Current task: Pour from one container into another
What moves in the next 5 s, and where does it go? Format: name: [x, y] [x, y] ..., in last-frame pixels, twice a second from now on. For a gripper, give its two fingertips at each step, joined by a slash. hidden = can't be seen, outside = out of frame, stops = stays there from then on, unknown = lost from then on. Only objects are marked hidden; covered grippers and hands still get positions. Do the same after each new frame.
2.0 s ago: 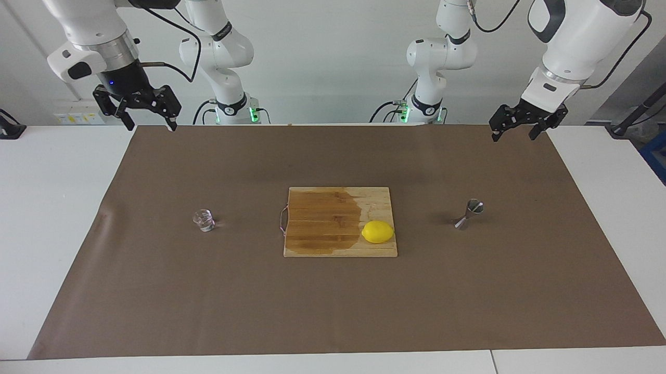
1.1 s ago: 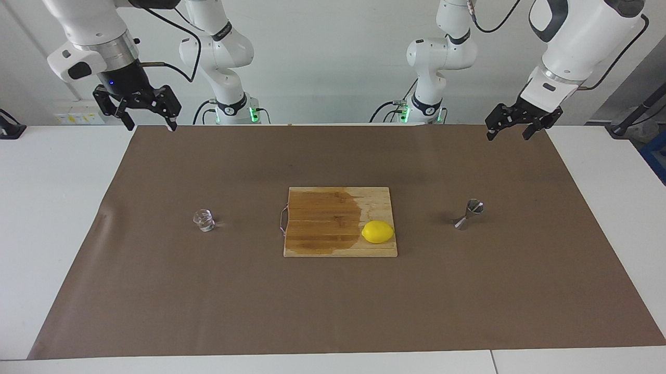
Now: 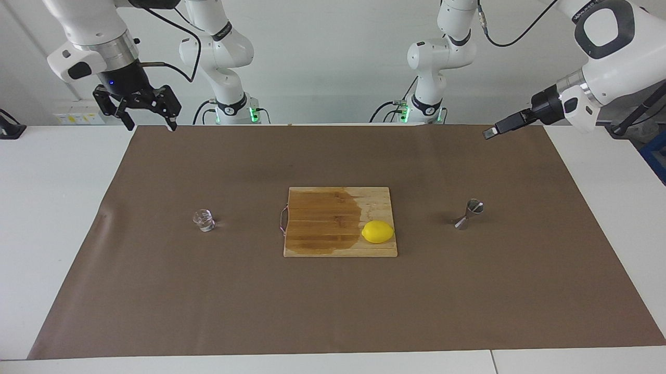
robot's left gripper: [487, 136]/[502, 130] [491, 156]/[491, 141] [499, 167]/[490, 144] [504, 183]/[491, 157] [504, 194]/[490, 167] [493, 203]/[480, 175] [489, 212]/[476, 185] [491, 219]/[478, 193] [486, 224]/[473, 198] [481, 225]/[470, 200] [478, 224]/[467, 199]

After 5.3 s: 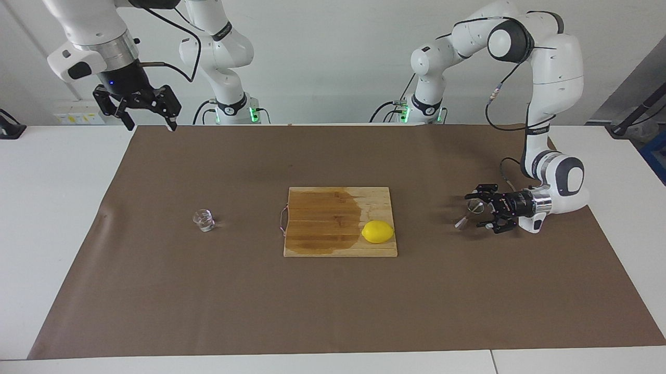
metal jigger: [469, 214] [469, 214] [469, 214] [469, 214] [468, 215] [465, 215] [451, 213] [418, 206] [368, 195] [335, 193] [336, 199]
robot's left gripper: [479, 224]/[468, 199] [483, 224]/[471, 198] [482, 223]/[470, 198] [478, 221]/[469, 201] [475, 218]/[469, 206] [470, 218]/[465, 205] [463, 215]/[457, 202] [420, 207]/[415, 194] [365, 194]/[362, 181] [335, 196]/[332, 183] [336, 201]/[333, 189]

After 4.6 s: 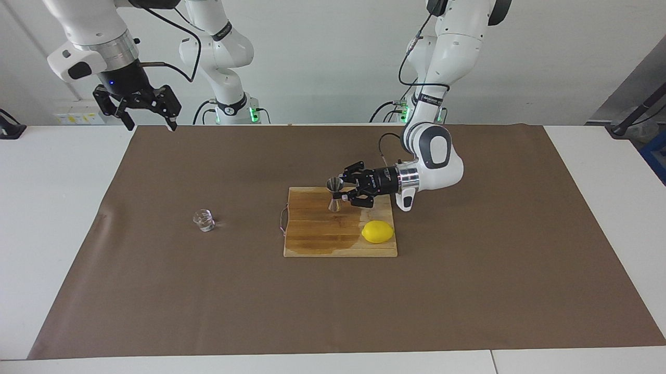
metal jigger: [334, 193] [336, 200] [337, 204] stops
robot's left gripper: [334, 196]/[332, 183] [336, 203]/[333, 190] [337, 207]/[334, 194] [337, 209]/[334, 197] [337, 210]/[334, 197] [341, 215]/[336, 192] [346, 217]/[340, 192] [376, 219]/[371, 195] [409, 211]/[412, 194] [443, 201]/[461, 191] [468, 193]/[499, 192]
robot's right gripper: [133, 128]/[172, 128] [133, 128]/[172, 128] [133, 128]/[172, 128] [133, 128]/[172, 128] [133, 128]/[172, 128] [133, 128]/[172, 128] [119, 127]/[158, 129] [129, 145]/[167, 139] [141, 179]/[170, 157] [159, 212]/[180, 187] [181, 220]/[196, 195]

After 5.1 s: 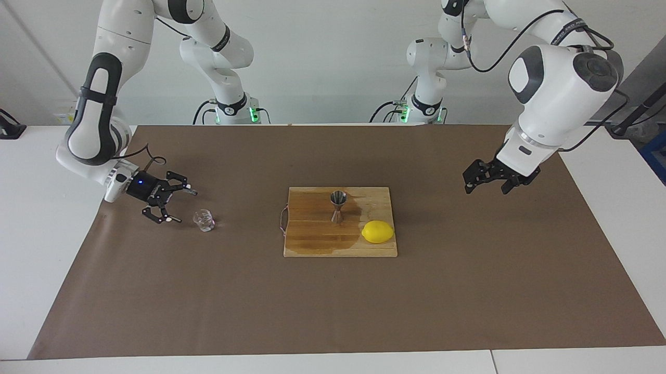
small clear shot glass: [204, 220] [204, 220] [204, 220] [204, 220] [204, 220] [204, 220] [204, 220] [203, 220] [205, 213] [240, 204] [284, 200]
robot's left gripper: [471, 189]/[504, 189] [480, 160]/[516, 162] [478, 144]/[511, 145] [487, 145]/[520, 145] [495, 139]/[529, 139] stops
robot's right gripper: [182, 221]/[196, 196] [184, 230]/[199, 205] [191, 231]/[206, 206] [200, 235]/[214, 210] [200, 236]/[214, 211] [199, 235]/[213, 211] [203, 233]/[214, 215] [206, 231]/[213, 218] [201, 226]/[209, 213] [243, 217]/[249, 202] [287, 214]/[292, 200]

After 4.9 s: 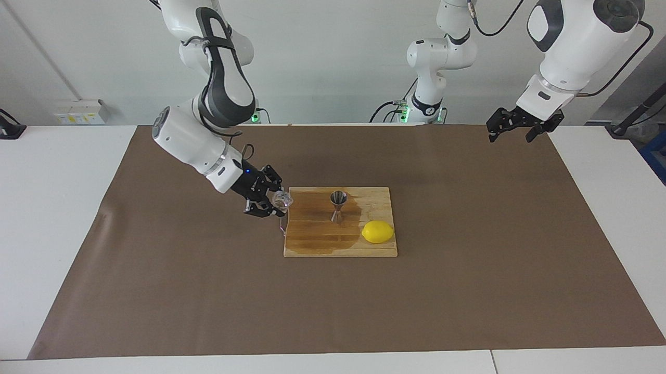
small clear shot glass: [282, 201] [300, 194] [314, 190] [323, 191] [329, 189] [329, 186] [326, 185] [329, 186] [332, 189] stops
robot's right gripper: [283, 215]/[288, 201] [306, 206]/[311, 192] [311, 204]/[317, 190] [320, 205]/[327, 192] [322, 204]/[329, 192] [322, 199]/[329, 188] [318, 197]/[325, 186] [320, 198]/[329, 188] stops

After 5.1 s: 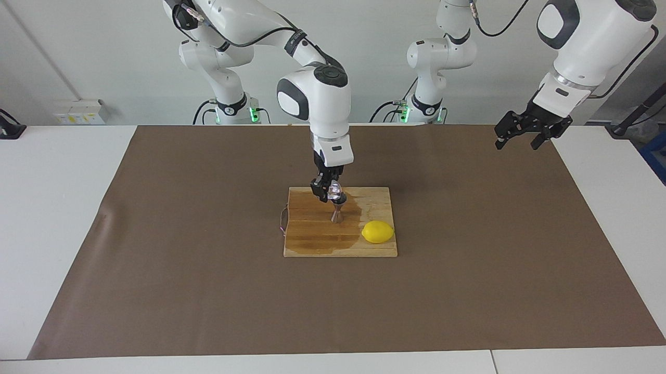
small clear shot glass: [334, 191] [336, 189] [336, 189] [336, 189] [336, 189] [336, 189] [336, 189] [337, 189] [339, 184] [315, 180] [248, 190]
robot's right gripper: [324, 201]/[332, 191] [325, 200]/[333, 190] [325, 200]/[333, 190] [325, 200]/[333, 190] [325, 200]/[333, 190] [325, 200]/[333, 190] [325, 200]/[333, 190] [325, 200]/[333, 190] [329, 198]/[337, 188] [317, 190]/[326, 177] [242, 207]/[251, 192]

